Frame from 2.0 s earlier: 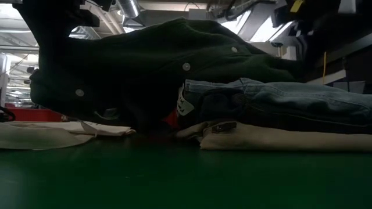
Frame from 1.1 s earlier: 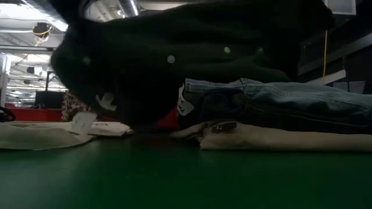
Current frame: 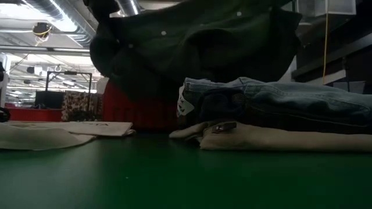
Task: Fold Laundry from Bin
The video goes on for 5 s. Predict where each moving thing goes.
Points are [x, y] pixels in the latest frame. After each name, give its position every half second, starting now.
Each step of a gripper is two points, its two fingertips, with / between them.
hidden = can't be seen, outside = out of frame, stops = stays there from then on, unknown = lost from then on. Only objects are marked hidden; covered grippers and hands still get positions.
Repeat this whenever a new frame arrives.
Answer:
dark green button-up shirt: [194, 48] [185, 53] [178, 58] [182, 58] [183, 58] [181, 61] [178, 65] [174, 70] [174, 77] [181, 91] [189, 105]
left gripper: [105, 32]/[110, 31] [105, 18]/[110, 18] [105, 6]/[110, 6] outside outside outside outside outside outside outside [123, 82]/[128, 81]
right gripper: [272, 6]/[277, 8] outside outside outside outside outside [343, 17]/[348, 19] [330, 25]/[335, 27] [330, 40]/[336, 41] [331, 48]/[341, 50] [333, 56]/[346, 58]

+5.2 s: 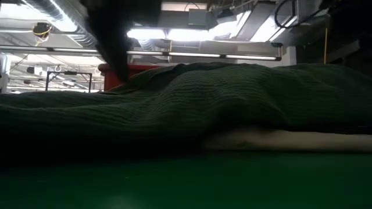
dark green button-up shirt: [192, 110] [192, 110] [192, 110] [192, 110] [192, 110] [191, 110] [190, 109] [187, 106] stops
left gripper: [123, 82]/[128, 81] [136, 82]/[153, 79] [122, 100]/[145, 95] [119, 105]/[135, 101] [125, 99]/[134, 97] [130, 88]/[135, 88] [131, 67]/[136, 67] [123, 48]/[127, 48] [122, 42]/[126, 42] [121, 40]/[125, 40] [121, 39]/[125, 39]
right gripper: [333, 58]/[348, 60] [327, 55]/[341, 57] [309, 59]/[323, 62] [300, 60]/[315, 63] [291, 52]/[305, 59] [281, 48]/[295, 55] [273, 52]/[285, 54] [266, 57]/[278, 59] [248, 71]/[262, 73] [256, 82]/[270, 84] [258, 85]/[269, 87]

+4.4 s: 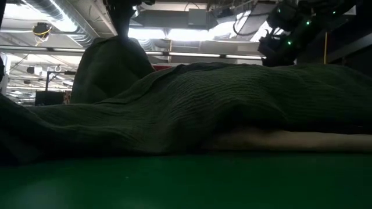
dark green button-up shirt: [186, 104] [186, 104] [186, 103] [185, 102] [179, 98] [172, 93] [168, 90] stops
right gripper: [255, 81]/[270, 84] [258, 84]/[269, 86] [260, 88]/[269, 89] [267, 88]/[273, 89] [291, 77]/[297, 78] [316, 66]/[321, 67] [327, 62]/[335, 63] [320, 66]/[332, 68] [299, 68]/[311, 70] [273, 70]/[285, 72] [248, 72]/[260, 74]

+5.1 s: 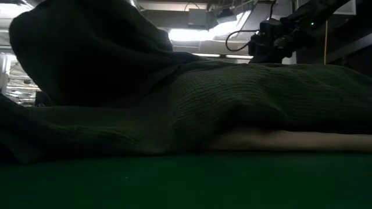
dark green button-up shirt: [169, 91] [182, 94] [187, 97] [185, 99] [183, 100] [184, 96] [185, 88] [186, 79] [185, 76] [182, 81] [178, 88]
left gripper: outside [118, 13]/[123, 13] [117, 24]/[122, 24] [116, 38]/[121, 38] [115, 38]/[120, 38] [115, 36]/[119, 36] outside outside outside [82, 13]/[89, 13] [80, 24]/[88, 23]
right gripper: [243, 72]/[255, 74] [238, 43]/[244, 45] [240, 44]/[244, 46] [243, 60]/[248, 61] [240, 60]/[244, 62] [249, 51]/[253, 52] [281, 38]/[286, 39] [314, 25]/[319, 27] [329, 23]/[335, 25] [337, 42]/[343, 43] [343, 62]/[349, 63]

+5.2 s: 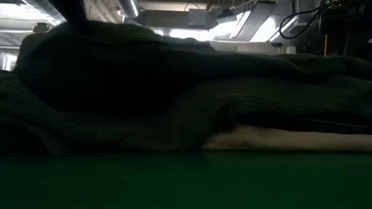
dark green button-up shirt: [177, 92] [183, 98] [188, 104] [191, 107] stops
left gripper: [79, 31]/[87, 30] [113, 41]/[121, 40] [147, 51]/[154, 50] [192, 53]/[200, 47] [218, 52]/[227, 43] [231, 45]/[239, 37] [234, 43]/[242, 35] [232, 46]/[240, 37] stops
right gripper: [345, 68]/[350, 69] [342, 69]/[351, 71] [340, 71]/[352, 72] [337, 69]/[352, 70] [342, 57]/[357, 59] [333, 53]/[353, 52] [303, 69]/[321, 70] [293, 81]/[308, 82] [294, 83]/[302, 84] [295, 74]/[302, 75] [292, 80]/[302, 81]

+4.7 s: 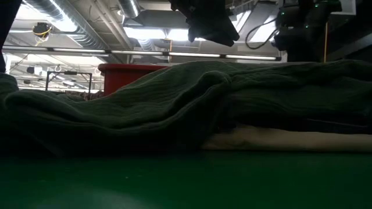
left gripper: [231, 46]/[239, 38] [231, 46]/[239, 38] [233, 46]/[242, 37] [244, 43]/[252, 36] [254, 41]/[262, 34] [259, 47]/[267, 40] [270, 52]/[279, 44] [274, 58]/[285, 52] [276, 65]/[288, 59] [278, 69]/[289, 64] [279, 70]/[289, 66]
right gripper: [295, 74]/[306, 75] [289, 83]/[299, 84] [285, 89]/[293, 89] [289, 78]/[295, 78] [292, 67]/[298, 67] [294, 62]/[299, 63] [294, 62]/[299, 62] [294, 61]/[299, 61] [293, 60]/[299, 60] [293, 59]/[298, 60] [296, 58]/[303, 58]

